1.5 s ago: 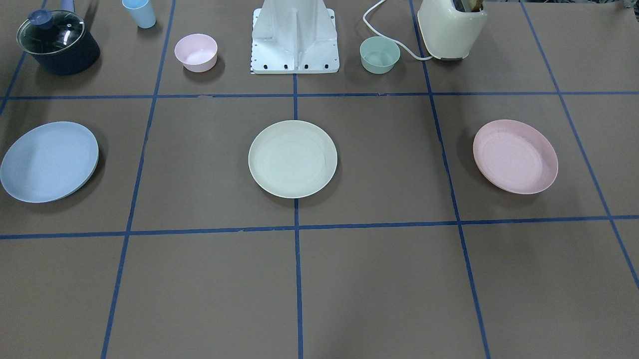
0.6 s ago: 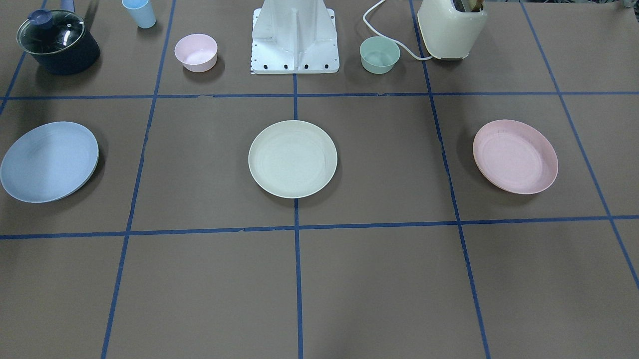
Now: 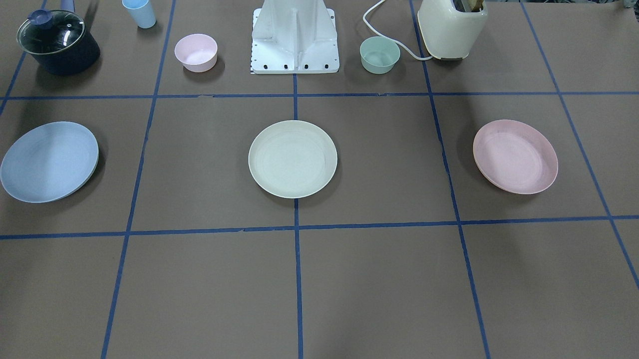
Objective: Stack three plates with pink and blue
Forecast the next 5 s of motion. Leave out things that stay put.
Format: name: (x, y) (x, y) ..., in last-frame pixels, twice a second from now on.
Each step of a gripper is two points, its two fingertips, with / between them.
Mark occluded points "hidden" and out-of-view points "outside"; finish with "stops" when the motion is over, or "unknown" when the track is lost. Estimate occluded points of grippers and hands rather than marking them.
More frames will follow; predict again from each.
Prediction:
pink plate: (515, 157) (515, 157) (515, 157) (514, 157) (512, 156) (507, 154) (490, 152) (432, 148) (373, 145) (320, 143) (294, 153)
robot's left gripper: outside outside outside/(605, 151) (585, 169)/(555, 162) (553, 168)/(533, 163) (544, 165)/(538, 164) (544, 163)/(541, 162) (541, 172)/(539, 171) (474, 167)/(472, 166) (362, 155)/(360, 154) (336, 164)/(334, 164)

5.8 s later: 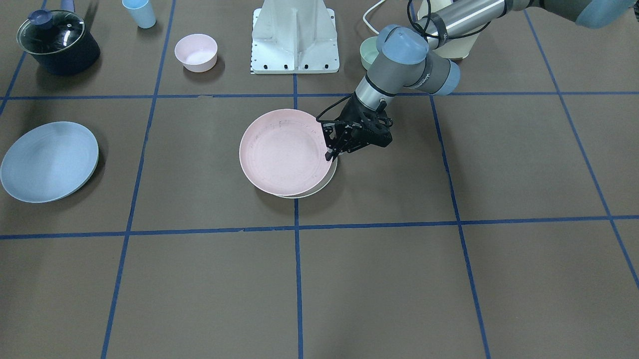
blue plate: (49, 162) (49, 162) (49, 162) (49, 162) (49, 162) (49, 162) (49, 162) (61, 166) (73, 170) (119, 187) (172, 196)
robot's left gripper: (329, 159)/(327, 159) (331, 159)/(328, 159) (344, 161)/(322, 154) (387, 158)/(356, 145) (471, 170)/(435, 153) (527, 177)/(487, 156) stops
robot's right gripper: outside outside outside outside (21, 167)/outside (17, 159)/outside (12, 161)/outside (12, 163)/(3, 165) (23, 174)/(20, 174) (56, 205)/(54, 205) (137, 208)/(136, 208)

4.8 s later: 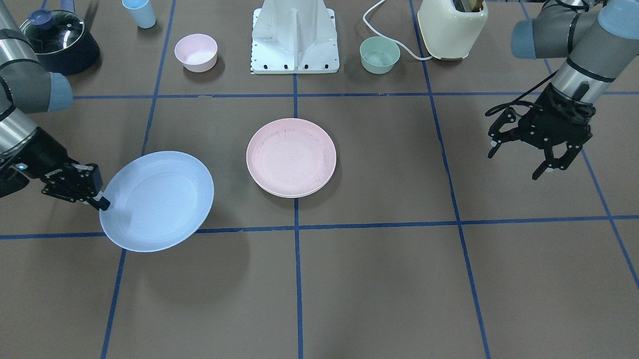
blue plate: (157, 201) (202, 186) (246, 170) (291, 154) stops
robot's left gripper: (532, 177)/(491, 157) (531, 177)/(491, 158) (530, 178)/(490, 158) (528, 178)/(488, 159) (528, 179)/(488, 159) (535, 180)/(495, 162) (573, 189)/(532, 176) outside/(637, 163) outside outside outside
robot's right gripper: (106, 211)/(105, 212) (195, 188)/(194, 188) (238, 156)/(237, 157) (253, 150)/(249, 150) (268, 150)/(237, 155) (209, 181)/(168, 184) (96, 200)/(46, 206) outside outside outside outside

